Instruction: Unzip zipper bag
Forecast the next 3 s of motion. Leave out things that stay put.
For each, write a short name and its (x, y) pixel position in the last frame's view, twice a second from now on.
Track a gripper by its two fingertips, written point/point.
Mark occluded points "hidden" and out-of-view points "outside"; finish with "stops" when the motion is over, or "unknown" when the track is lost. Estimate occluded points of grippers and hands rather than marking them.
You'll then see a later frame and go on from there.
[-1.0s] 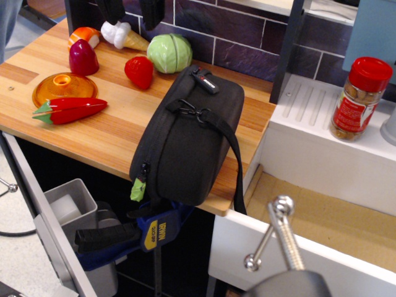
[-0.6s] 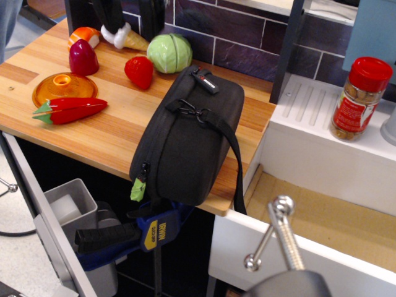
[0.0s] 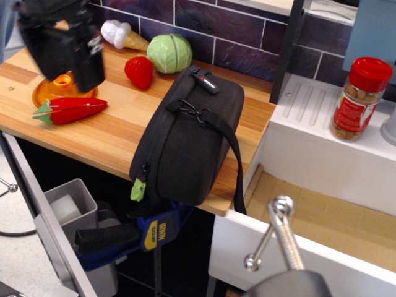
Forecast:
black robot gripper: (53, 80)/(86, 92) (61, 173)/(93, 191) (97, 218)/(132, 240) (126, 218)/(164, 243) (130, 211)/(171, 234) (134, 195)/(170, 214) (157, 155)/(174, 162)

